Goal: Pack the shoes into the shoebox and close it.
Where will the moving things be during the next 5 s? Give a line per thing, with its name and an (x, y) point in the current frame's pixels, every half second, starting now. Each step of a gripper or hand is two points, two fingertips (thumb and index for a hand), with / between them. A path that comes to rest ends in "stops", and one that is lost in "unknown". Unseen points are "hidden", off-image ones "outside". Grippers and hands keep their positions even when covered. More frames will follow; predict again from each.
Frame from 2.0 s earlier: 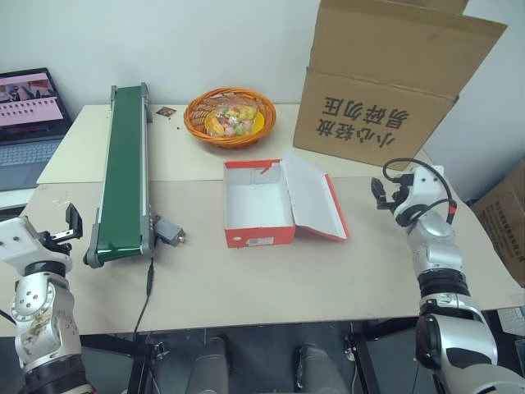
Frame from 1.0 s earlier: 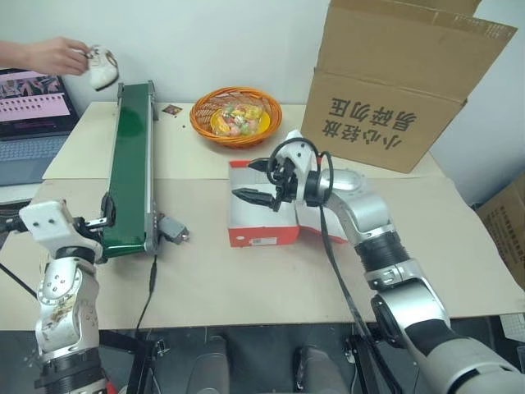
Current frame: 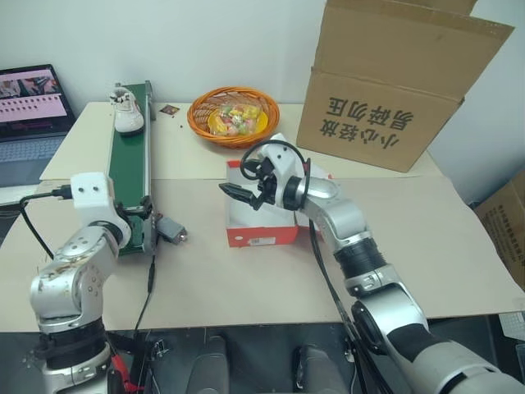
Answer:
white sneaker: (127, 112) (125, 132) (122, 158) (119, 189) (119, 195) (118, 201) (118, 202) (120, 200) (127, 195) (166, 176) (205, 158)
left gripper: (84, 195)/(148, 196) (62, 197)/(124, 199) (66, 200)/(126, 204) (79, 204)/(132, 209) (88, 207)/(134, 212) (98, 210)/(136, 215) (100, 210)/(134, 215) (98, 209)/(129, 213) (107, 205)/(135, 208) (150, 190)/(173, 192) (192, 176)/(211, 175)
right gripper: (219, 185)/(242, 165) (219, 186)/(241, 167) (218, 186)/(240, 167) (216, 188)/(240, 168) (219, 176)/(244, 158) (222, 165)/(248, 147) (228, 158)/(254, 142) (229, 157)/(255, 141) (229, 157)/(254, 141) (228, 156)/(246, 145) (227, 155)/(238, 148)

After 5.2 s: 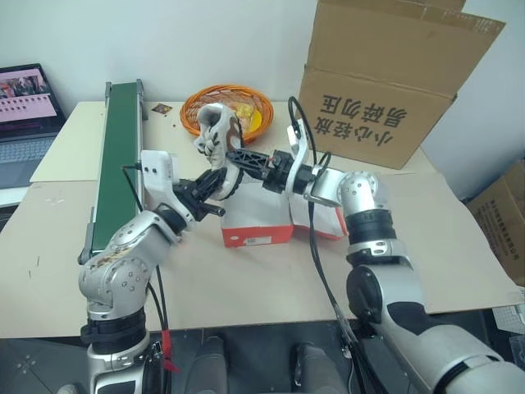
white sneaker: (221, 150) (214, 148) (206, 144) (221, 135) (248, 122) (259, 144) (264, 171) (269, 198) (272, 200) (276, 204) (276, 204)
left gripper: (209, 170)/(226, 168) (204, 168)/(221, 166) (198, 165)/(214, 164) (206, 166)/(223, 167) (222, 170)/(239, 174) (228, 171)/(244, 177) (226, 171)/(243, 175) (225, 170)/(242, 174) (204, 166)/(222, 170) (154, 166)/(184, 170) (86, 185)/(138, 186)
right gripper: (226, 155)/(235, 149) (220, 151)/(228, 146) (214, 149)/(221, 145) (229, 140)/(236, 135) (256, 127)/(262, 121) (265, 147)/(271, 139) (266, 173)/(272, 164) (267, 199)/(273, 190) (251, 158)/(271, 145) (240, 131)/(270, 118) (237, 175)/(263, 153)

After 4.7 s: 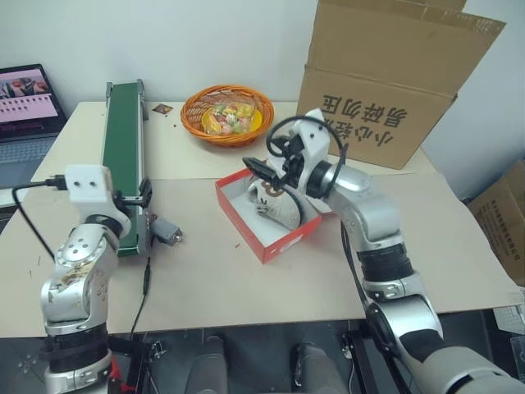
white sneaker: hidden (121, 84) (121, 99) (122, 120) (123, 141) (121, 159) (119, 170) (117, 181) (209, 170) (236, 167) (236, 158)
left gripper: (97, 176)/(147, 178) (79, 190)/(133, 192) (75, 192)/(130, 194) (79, 194)/(133, 196) (84, 196)/(136, 198) (89, 196)/(137, 198) (97, 193)/(136, 196) (106, 190)/(135, 194) (197, 179)/(224, 190) (222, 175)/(247, 189) (220, 168)/(247, 181)
right gripper: (243, 160)/(272, 141) (233, 185)/(257, 161) (231, 197)/(255, 174) (230, 198)/(253, 175) (229, 198)/(252, 175) (226, 193)/(250, 171) (223, 185)/(248, 162) (220, 176)/(246, 154) (238, 155)/(252, 158) (234, 150)/(246, 160) (236, 147)/(246, 156)
human hand: outside (106, 78)/(112, 73) (8, 95)/(13, 102) outside outside outside outside outside outside outside outside

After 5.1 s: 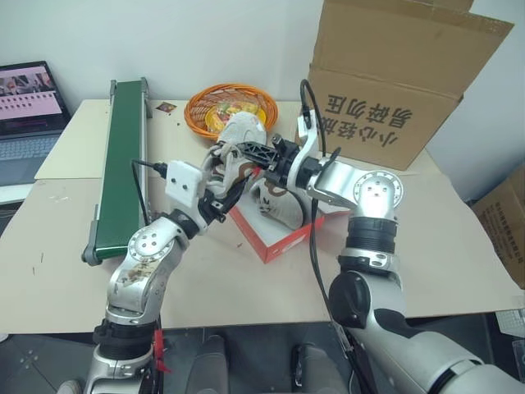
white sneaker: (236, 156) (243, 131) (258, 126) (267, 178) (277, 203) (270, 223) (258, 227) (261, 227) stops
red shoebox with hinged lid: (280, 204) (280, 204) (280, 204) (280, 204) (282, 206) (278, 213) (270, 213) (274, 213) stops
left gripper: (219, 167)/(247, 180) (213, 173)/(250, 191) (218, 178)/(249, 198) (221, 191)/(250, 214) (200, 196)/(227, 228) (201, 198)/(228, 230) (203, 195)/(230, 227) (203, 194)/(230, 225) (211, 193)/(237, 223) (218, 193)/(245, 220) (220, 189)/(248, 218)
right gripper: (237, 146)/(246, 155) (246, 119)/(253, 129) (258, 116)/(265, 120) (263, 167)/(271, 161) (272, 193)/(278, 185) (264, 213)/(271, 204) (247, 218)/(253, 208) (225, 194)/(245, 171) (301, 201)/(325, 179) (378, 209)/(405, 186) (358, 213)/(378, 197)

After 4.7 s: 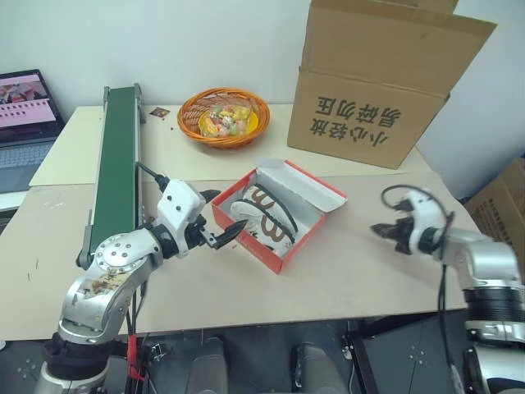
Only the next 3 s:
left gripper: (221, 191)/(249, 219) (219, 188)/(247, 217) (217, 185)/(245, 214) (216, 184)/(244, 214) (215, 186)/(243, 214) (214, 187)/(242, 214) (211, 190)/(240, 217)
right gripper: (371, 227)/(395, 206) (350, 203)/(366, 191) (329, 180)/(338, 175) (305, 184)/(312, 182) (285, 199)/(291, 195) (266, 213)/(271, 209) (259, 218)/(264, 213)

